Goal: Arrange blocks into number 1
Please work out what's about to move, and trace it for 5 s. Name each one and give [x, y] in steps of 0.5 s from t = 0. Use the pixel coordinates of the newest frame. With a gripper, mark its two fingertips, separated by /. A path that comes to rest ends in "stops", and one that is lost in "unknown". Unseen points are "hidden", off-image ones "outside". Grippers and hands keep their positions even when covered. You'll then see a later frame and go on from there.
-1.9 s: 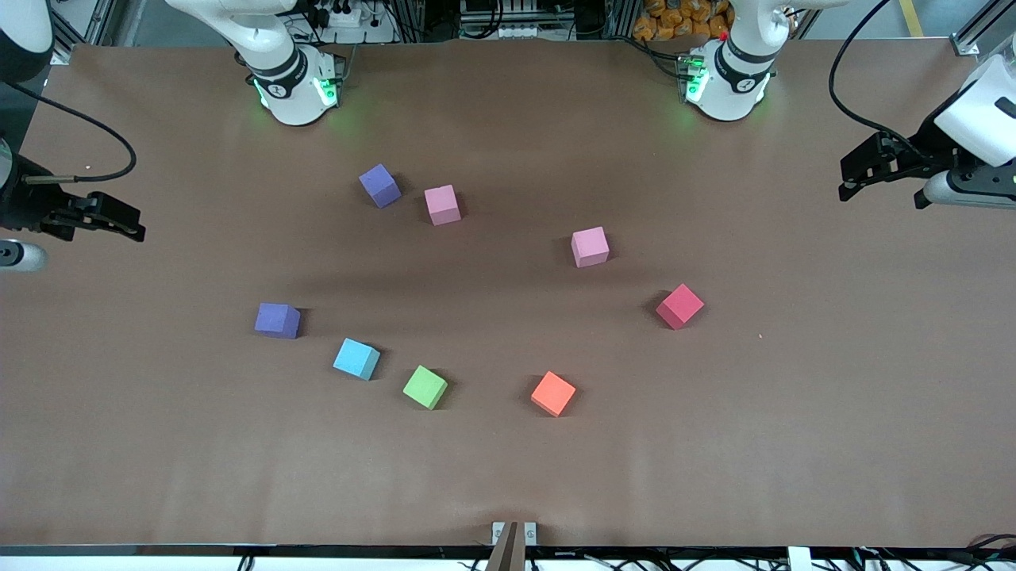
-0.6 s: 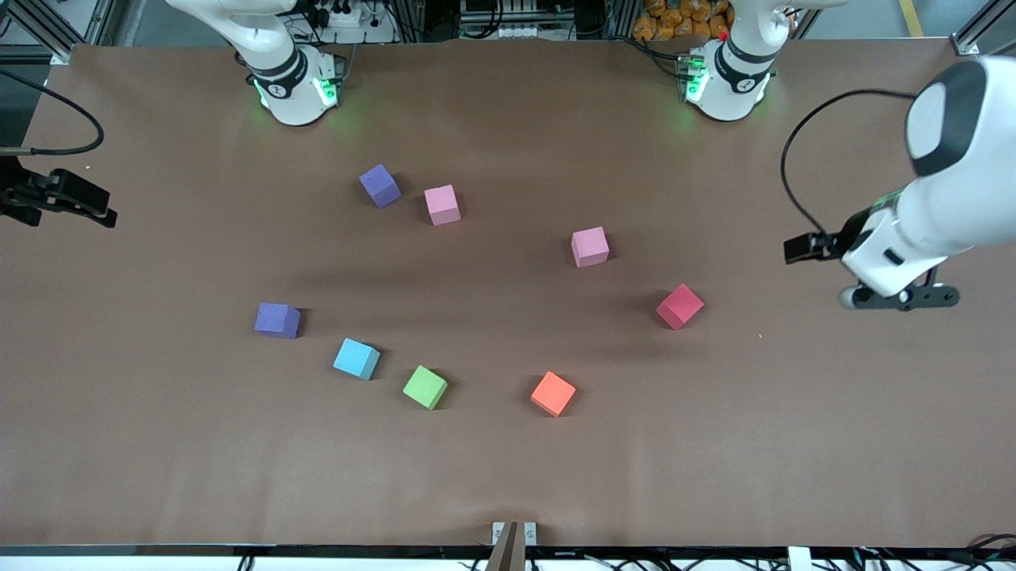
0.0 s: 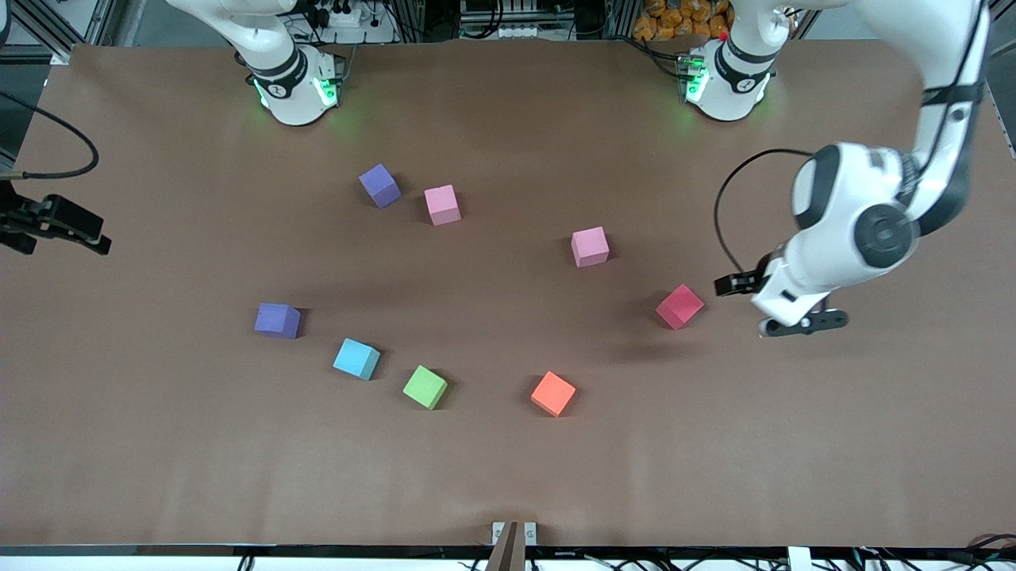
red cube: [679, 306] [679, 306] [679, 306] [679, 306] [679, 306] [679, 306] [682, 308] [685, 311] [688, 313] [647, 287] [606, 261]
robot's left gripper: [724, 292]/[771, 285] [680, 301]/[721, 284] [671, 313]/[705, 290] [668, 322]/[698, 295] [662, 320]/[692, 294] [668, 318]/[693, 297] [672, 318]/[691, 301] [678, 323]/[698, 306] [681, 325]/[700, 308] [673, 321]/[694, 305] [610, 275]/[633, 260]
robot's right gripper: [37, 247]/[106, 247] [32, 258]/[102, 258] [50, 262]/[117, 263] [61, 256]/[127, 258] [17, 240]/[85, 245] [40, 242]/[106, 247] [46, 242]/[111, 247] [51, 242]/[115, 247] [56, 243]/[120, 248] [60, 247]/[124, 250] [70, 256]/[132, 259]

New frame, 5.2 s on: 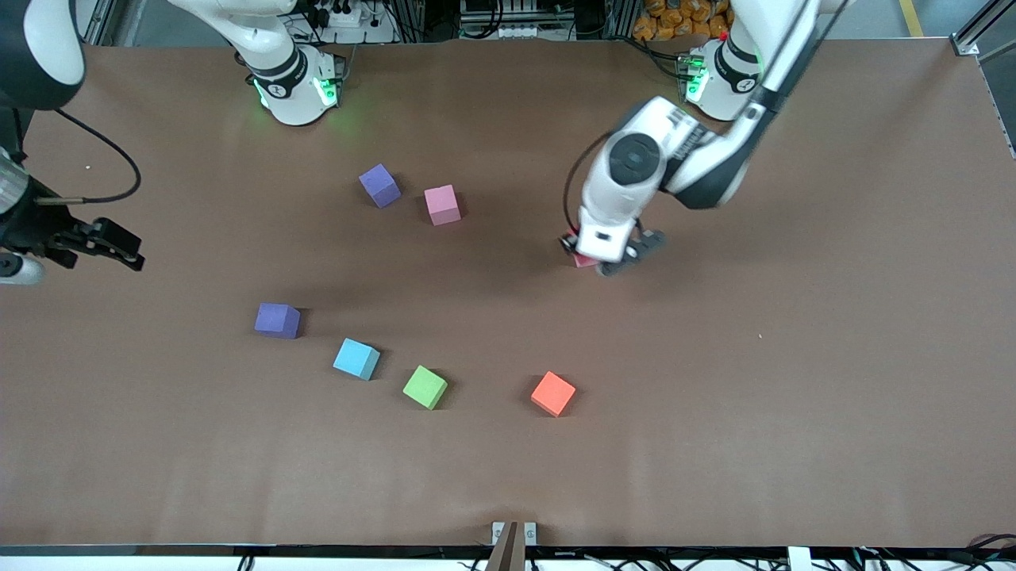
red cube: [591, 251] [533, 170] [498, 135] [493, 129] [493, 125] stops
light blue cube: [357, 358] [357, 358] [357, 358] [357, 358] [357, 358] [357, 358] [357, 358] [356, 361] [356, 364] [365, 322] [437, 231]
robot's left gripper: [576, 251]/[599, 237] [513, 172]/[537, 161] [481, 132]/[506, 129] [479, 121]/[502, 119] [479, 120]/[503, 120] [470, 118]/[506, 118] [494, 182]/[533, 172] [565, 250]/[604, 238] [570, 244]/[609, 235] [568, 242]/[606, 234] [573, 246]/[598, 240]
robot's right gripper: [77, 263]/[139, 266] [131, 302]/[189, 302] [155, 317]/[211, 319] [162, 317]/[215, 323] [250, 350]/[293, 364] [303, 358]/[342, 372] [322, 359]/[361, 372] [338, 354]/[375, 364] [344, 358]/[368, 365] [348, 310]/[374, 314] [428, 223]/[453, 222]

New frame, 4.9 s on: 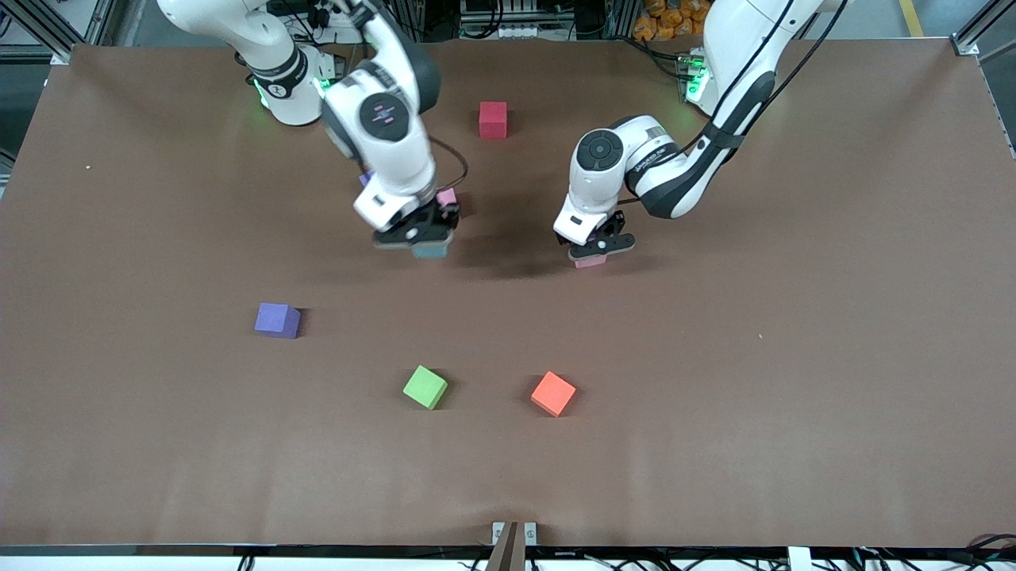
light blue cube: [429, 241] [479, 183] [489, 152] [490, 145] [492, 144] [491, 146] hidden hidden hidden hidden hidden
pink cube: [589, 249] [589, 250] [589, 251] [588, 249] [582, 246] [576, 243] [547, 226] [504, 202] [493, 189] [493, 179] [492, 169]
robot's left gripper: [572, 245]/[599, 240] [573, 248]/[599, 242] [573, 248]/[598, 242] [571, 246]/[596, 241] [566, 243]/[591, 237] [563, 240]/[587, 234] [531, 219]/[556, 214] [486, 194]/[511, 191] [477, 182]/[501, 181] [477, 175]/[500, 173] [479, 162]/[502, 160]
robot's right gripper: [418, 234]/[443, 233] [471, 176]/[494, 174] [478, 149]/[500, 148] [479, 139]/[501, 137] [481, 140]/[504, 139] [475, 142]/[514, 140] [417, 181]/[459, 184] [328, 238]/[368, 252] [284, 253]/[321, 271] [321, 217]/[355, 237] [351, 195]/[383, 214]

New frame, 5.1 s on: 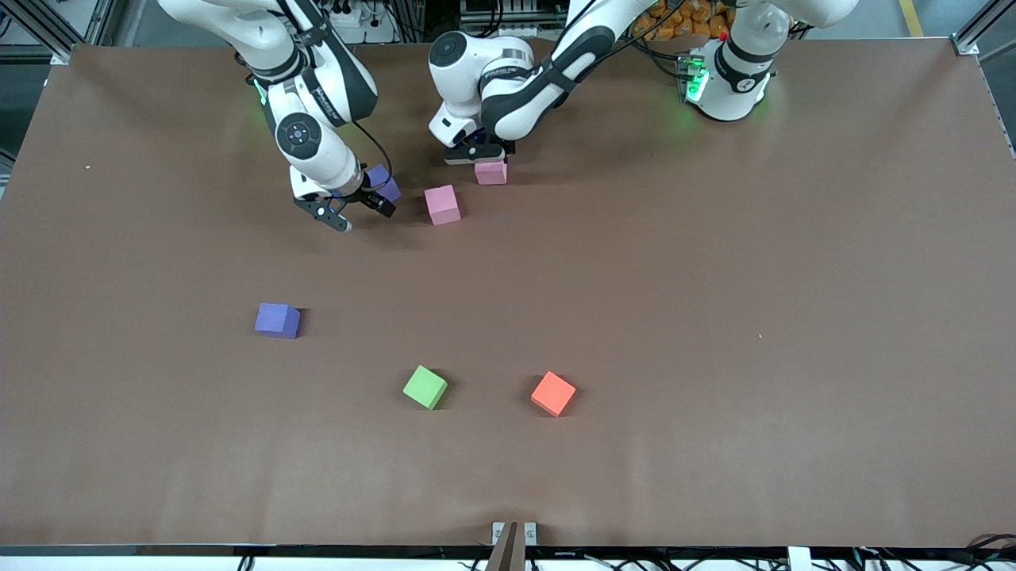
purple cube: [278, 320] [278, 320] [278, 320] [278, 320] [278, 320] [280, 322] [313, 313] [382, 284] [451, 255] [491, 226] [494, 197]
robot's left gripper: [477, 160]/[503, 159] [470, 162]/[507, 156] [488, 219]/[526, 204] [527, 288]/[562, 264] [546, 332]/[577, 304] [543, 360]/[573, 331] [533, 354]/[563, 326] stops
robot's right gripper: [353, 193]/[385, 212] [324, 210]/[356, 228] [240, 280]/[282, 285] [242, 327]/[283, 330] [251, 330]/[286, 332] [261, 328]/[288, 330] [284, 333]/[311, 336] [387, 299]/[414, 302] [451, 265]/[479, 265] [474, 232]/[501, 229] [480, 203]/[505, 200]

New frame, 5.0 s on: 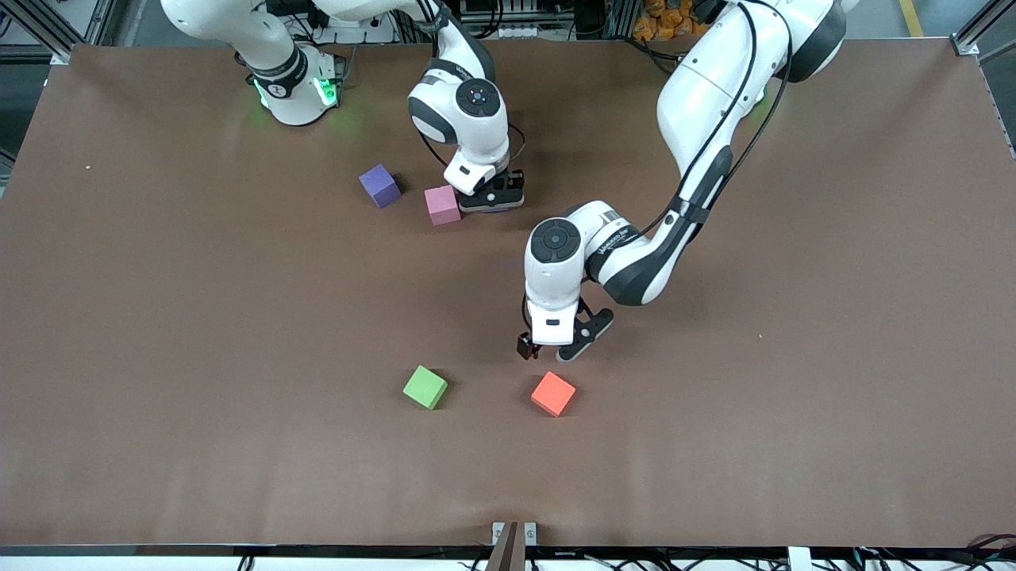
pink cube: [441, 205] [441, 205] [441, 205] [441, 205] [441, 205] [441, 205] [441, 205] [444, 205] [450, 213] [472, 237] [490, 240]
robot's left gripper: [533, 354]/[563, 326] [518, 343]/[550, 317] [499, 327]/[533, 303] [471, 293]/[507, 273] [432, 243]/[470, 229] [417, 213]/[455, 201] [420, 207]/[458, 196] [429, 206]/[458, 197] [432, 211]/[456, 203] [460, 251]/[487, 242] [474, 234]/[501, 231]
robot's right gripper: [480, 203]/[505, 200] [474, 200]/[508, 197] [454, 196]/[495, 193] [368, 209]/[413, 206] [260, 258]/[308, 255] [180, 281]/[231, 275] [182, 285]/[233, 279] [187, 291]/[236, 289] [208, 305]/[250, 319] [212, 314]/[252, 330] [257, 322]/[290, 348]

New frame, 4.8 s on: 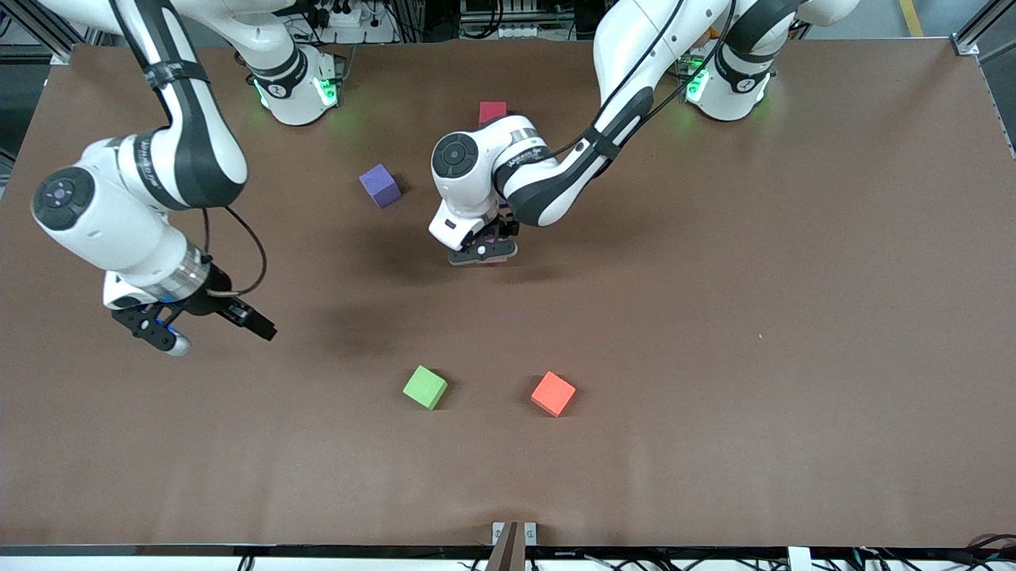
pink cube: [492, 247] [487, 228] [487, 222] [487, 211] stops
robot's left gripper: [474, 243]/[501, 239] [471, 225]/[498, 223] [473, 220]/[499, 219] [472, 210]/[498, 211] [470, 208]/[506, 208] [470, 222]/[511, 217] [554, 286]/[599, 269] [664, 306]/[714, 289] [718, 284]/[773, 270] [776, 243]/[838, 237] [828, 177]/[899, 178]
robot's right gripper: [235, 314]/[270, 336] [261, 335]/[298, 356] [146, 318]/[202, 322] [59, 258]/[124, 261] [36, 246]/[104, 250] stops

